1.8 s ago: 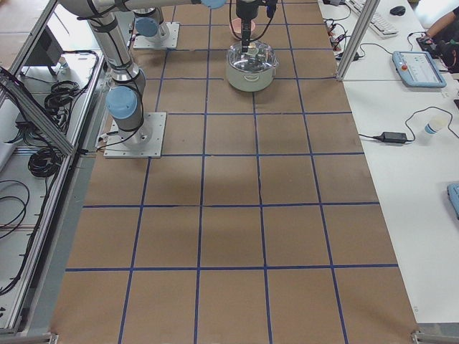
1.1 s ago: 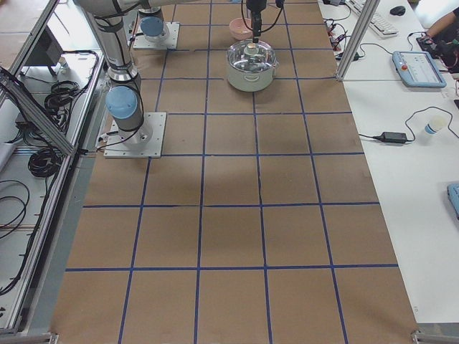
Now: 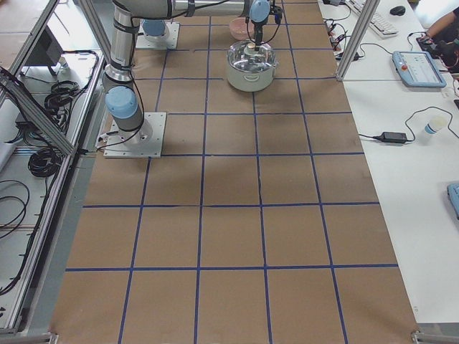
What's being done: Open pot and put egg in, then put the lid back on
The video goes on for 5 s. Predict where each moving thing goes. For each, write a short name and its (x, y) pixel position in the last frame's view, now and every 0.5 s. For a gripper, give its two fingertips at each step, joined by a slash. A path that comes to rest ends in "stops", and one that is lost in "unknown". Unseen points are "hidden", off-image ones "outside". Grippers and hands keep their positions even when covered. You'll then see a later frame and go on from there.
glass pot lid: (252, 55) (252, 55) (252, 55) (252, 55) (253, 48) (255, 41) (248, 47) (238, 60) (239, 60) (242, 58) (243, 57)
robot's left gripper: (238, 16)/(247, 23) (240, 21)/(250, 28) (240, 22)/(250, 28) (239, 24)/(250, 30) (238, 27)/(249, 32) (238, 28)/(248, 34) (238, 28)/(247, 34) (239, 29)/(248, 35) (239, 31)/(247, 36) stops
robot's right gripper: (256, 40)/(257, 51) (253, 44)/(254, 55) (253, 47)/(253, 55) (253, 48)/(253, 54) (254, 44)/(255, 51) (256, 31)/(256, 38) (245, 36)/(244, 44) (239, 50)/(239, 57) (246, 46)/(246, 54) stops

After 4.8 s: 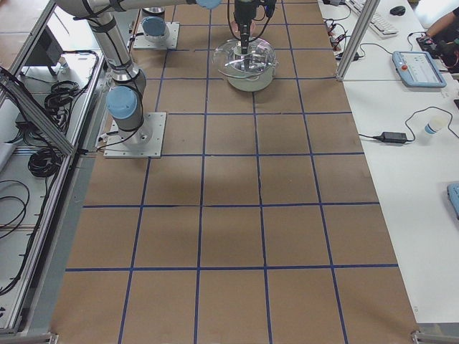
brown egg: hidden hidden hidden hidden hidden hidden (258, 43) (258, 48) (258, 55) (259, 57) (260, 59)
robot's left gripper: (241, 33)/(245, 36) (240, 32)/(245, 34) (241, 28)/(245, 31) (244, 21)/(248, 24) (252, 20)/(257, 23) (257, 35)/(261, 38) (258, 43)/(262, 46) (258, 46)/(261, 50) (261, 52)/(264, 56) (263, 53)/(266, 57) (262, 42)/(268, 50)

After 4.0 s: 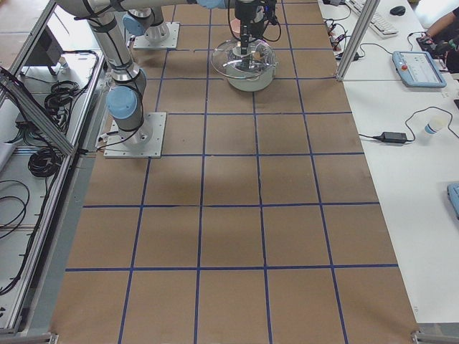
glass pot lid: (242, 57) (245, 57) (248, 56) (251, 55) (254, 54) (257, 53) (257, 53) (255, 54) stops
robot's left gripper: (261, 52)/(264, 56) (263, 53)/(266, 57) (262, 44)/(268, 51) (256, 21)/(262, 29) outside/(248, 5) outside outside outside outside stops
robot's right gripper: (245, 46)/(244, 54) (243, 48)/(242, 55) (244, 45)/(244, 53) (257, 44)/(259, 51) (262, 44)/(263, 50) (260, 42)/(260, 48) (258, 43)/(258, 49) (256, 45)/(256, 51) (254, 46)/(254, 52) stops

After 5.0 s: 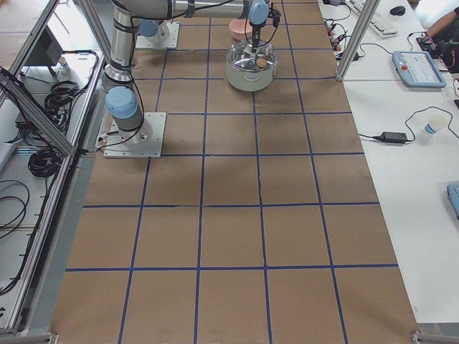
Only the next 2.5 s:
robot's right gripper: (253, 48)/(253, 54) (253, 49)/(253, 55) (256, 42)/(256, 50) (254, 26)/(252, 39) (244, 38)/(241, 52) (244, 39)/(242, 54)

